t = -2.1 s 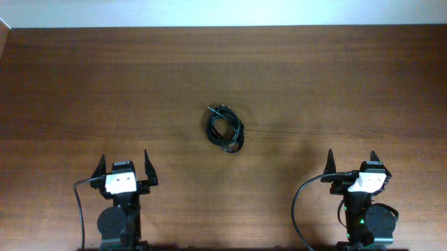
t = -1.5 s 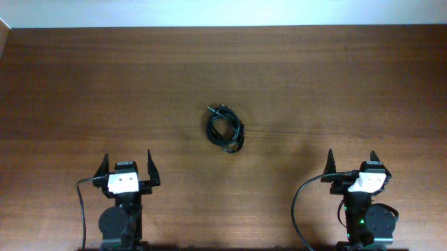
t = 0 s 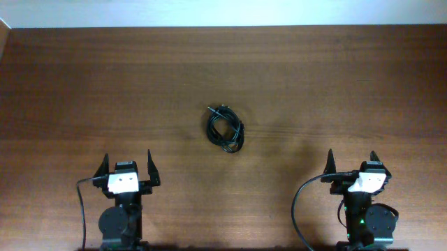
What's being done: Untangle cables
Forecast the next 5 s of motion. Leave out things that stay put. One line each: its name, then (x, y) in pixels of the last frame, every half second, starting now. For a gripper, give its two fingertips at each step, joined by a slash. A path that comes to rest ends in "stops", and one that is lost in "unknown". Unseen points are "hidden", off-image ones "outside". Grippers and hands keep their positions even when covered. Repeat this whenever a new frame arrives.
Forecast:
black cable: (225, 128) (225, 128) (225, 128) (225, 128) (225, 128) (225, 128) (221, 132) (208, 132) (195, 132) (191, 125) (188, 117)
black cable: (225, 128) (225, 128) (225, 128) (225, 128) (225, 128) (225, 128) (221, 132) (208, 132) (195, 132) (191, 125) (188, 117)
thin black cable: (226, 130) (226, 130) (226, 130) (226, 130) (226, 130) (226, 130) (223, 135) (210, 136) (198, 136) (194, 129) (191, 119)
robot's left gripper: (108, 154)/(148, 150) (112, 143)/(154, 144) (99, 129)/(144, 133) (110, 102)/(151, 94) (142, 106)/(176, 100) (152, 104)/(185, 108) (152, 104)/(185, 108) (145, 100)/(180, 109) (160, 76)/(188, 97) (172, 85)/(189, 104) (176, 86)/(177, 87)
robot's right gripper: (331, 151)/(370, 153) (347, 141)/(389, 142) (359, 132)/(410, 131) (343, 115)/(386, 104) (259, 101)/(287, 98) (230, 117)/(249, 107) (228, 128)/(228, 128) (229, 101)/(229, 101) (206, 125)/(206, 125) (201, 120)/(201, 120) (206, 118)/(216, 109)

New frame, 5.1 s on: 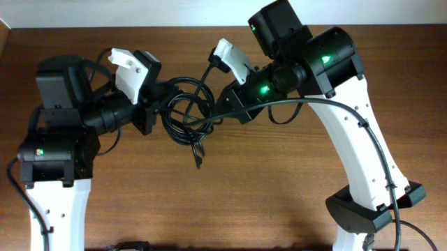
black cable: (188, 115) (186, 116) (181, 125) (183, 115) (173, 101) (176, 91) (176, 90) (178, 94) (197, 104) (214, 99) (211, 102)
black cable: (188, 115) (186, 116) (181, 125) (183, 115) (173, 101) (176, 91) (176, 90) (178, 94) (197, 104) (214, 99) (211, 102)
thin black cable: (190, 117) (187, 118) (183, 126) (185, 115) (176, 100) (178, 90) (178, 89) (179, 94) (198, 105) (215, 101) (213, 105)
robot's left gripper: (176, 86)/(176, 86) (175, 84)/(176, 85) (170, 82)/(171, 83) (163, 47)/(164, 47) (161, 41)/(162, 41) (162, 30)/(162, 31) (156, 22)/(157, 22) (145, 23)/(171, 31) (147, 45)/(179, 56) (163, 80)/(178, 90) (162, 81)/(182, 96)
robot's right gripper: (215, 112)/(216, 112) (252, 87)/(252, 87) (266, 84)/(280, 77) (222, 111)/(235, 100) (211, 116)/(223, 102) (209, 115)/(225, 95) (192, 112)/(206, 92) (194, 99)/(194, 99) (213, 90)/(213, 90) (220, 77)/(220, 77) (214, 81)/(214, 81)

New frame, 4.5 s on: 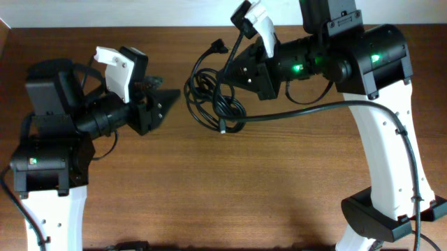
black cable: (212, 98) (211, 103) (210, 103) (209, 101) (203, 100) (200, 104) (187, 104) (161, 98) (169, 110) (176, 122) (186, 119)
black cable: (212, 98) (211, 103) (210, 103) (209, 101) (203, 100) (200, 104) (188, 104) (163, 98) (171, 111) (179, 124) (188, 120)
thin black cable: (214, 100) (213, 105) (212, 106) (211, 104) (206, 103) (202, 106) (191, 105) (168, 101) (178, 114) (187, 128) (195, 125)
robot's left gripper: (161, 79)/(181, 92) (160, 79)/(184, 97) (158, 77)/(187, 99) (165, 77)/(188, 95) (173, 82)/(181, 87) (175, 83)/(175, 83) (117, 60)/(117, 60) (126, 71)/(126, 71) (166, 87)/(166, 87) (164, 83)/(164, 83) (155, 72)/(168, 86)
robot's right gripper: (218, 77)/(218, 77) (214, 81)/(214, 81) (219, 75)/(219, 75) (212, 77)/(212, 77) (199, 84)/(199, 83) (217, 81)/(217, 81) (239, 88)/(239, 88) (232, 103)/(247, 90) (215, 117)/(231, 99) (185, 124)/(185, 123) (210, 95)/(211, 95)

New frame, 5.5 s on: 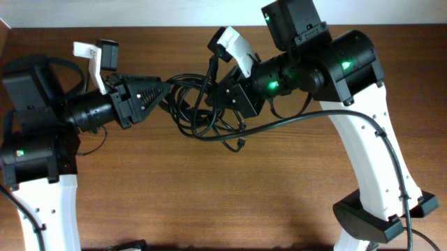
black cable: (197, 109) (187, 99) (186, 96) (187, 90) (185, 85) (180, 109) (166, 164) (166, 164) (166, 164) (163, 165) (184, 137)
black cable: (197, 109) (187, 99) (186, 96) (187, 90) (185, 85) (180, 109) (166, 164) (166, 164) (166, 164) (163, 165) (184, 137)
thin black cable: (203, 114) (194, 102) (193, 99) (195, 93) (192, 89) (185, 111) (170, 162) (170, 162) (170, 162) (167, 163) (186, 136)
robot's left gripper: (161, 80)/(169, 84) (167, 84)/(168, 85) (167, 83)/(168, 84) (167, 84)/(168, 84) (163, 74)/(165, 76) (172, 82)/(173, 88) (161, 72)/(171, 82) (141, 82)/(155, 80) (140, 89)/(158, 85) stops
robot's right gripper: (208, 100)/(208, 100) (202, 96)/(203, 95) (212, 84)/(212, 84) (257, 39)/(267, 37) (215, 88)/(224, 83) (220, 94)/(234, 85) (234, 105)/(250, 95) (208, 171)/(209, 151) (188, 186)/(182, 167) (180, 179)/(180, 178) (180, 124)/(180, 124)

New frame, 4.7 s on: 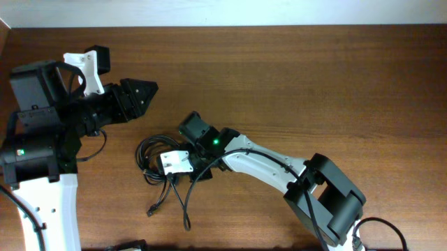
black cable: (161, 165) (200, 118) (217, 85) (238, 84) (227, 88) (217, 94) (237, 87) (230, 91) (220, 94) (185, 80) (136, 99)
black cable: (161, 165) (200, 118) (217, 85) (238, 84) (227, 88) (217, 94) (237, 87) (230, 91) (223, 92) (203, 73) (138, 100)
thin black cable: (165, 164) (201, 117) (217, 82) (238, 81) (228, 85) (221, 91) (241, 84) (235, 88) (236, 91) (227, 66) (143, 109)
robot's left gripper: (138, 89)/(156, 85) (137, 92)/(157, 87) (149, 102)/(174, 110) (192, 101)/(210, 136) (201, 113)/(201, 113) (202, 110)/(202, 110) (197, 106)/(207, 123) (202, 97)/(202, 97) (200, 98)/(200, 98) (126, 91)/(126, 91) (109, 84)/(109, 84)
robot's right gripper: (178, 172)/(178, 172) (196, 93)/(196, 93) (232, 22)/(232, 22) (255, 21)/(255, 21) (226, 29)/(226, 29) (231, 22)/(231, 22) outside (233, 32)/(233, 32) outside outside outside

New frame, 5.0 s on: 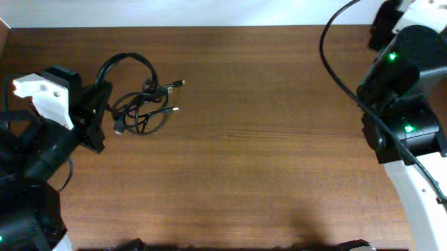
black cable: (136, 99) (159, 93) (181, 93) (193, 94) (190, 74) (157, 66) (130, 68) (109, 76) (109, 82) (157, 94) (177, 87)
black cable: (138, 100) (161, 95) (183, 95) (195, 96) (194, 76) (163, 68) (137, 70) (116, 79) (116, 84) (162, 96) (180, 89)
thin black cable: (143, 109) (175, 113) (203, 118) (221, 115) (252, 72) (309, 67) hidden hidden hidden hidden hidden
robot's left gripper: (109, 84)/(109, 84) (119, 65)/(119, 65) (159, 69)/(159, 69) (175, 71)/(175, 71) (163, 66)/(163, 66) (89, 61)/(89, 61) (57, 55)/(57, 55) (58, 55)/(58, 55) (64, 60)/(64, 60) (132, 56)/(132, 56) (174, 45)/(174, 45)
robot's right gripper: outside (256, 77)/(283, 46) (222, 108)/(229, 85) (220, 97)/(220, 96) (311, 39)/(312, 39) (401, 51)/(401, 51) outside outside outside outside (313, 35)/(333, 14)

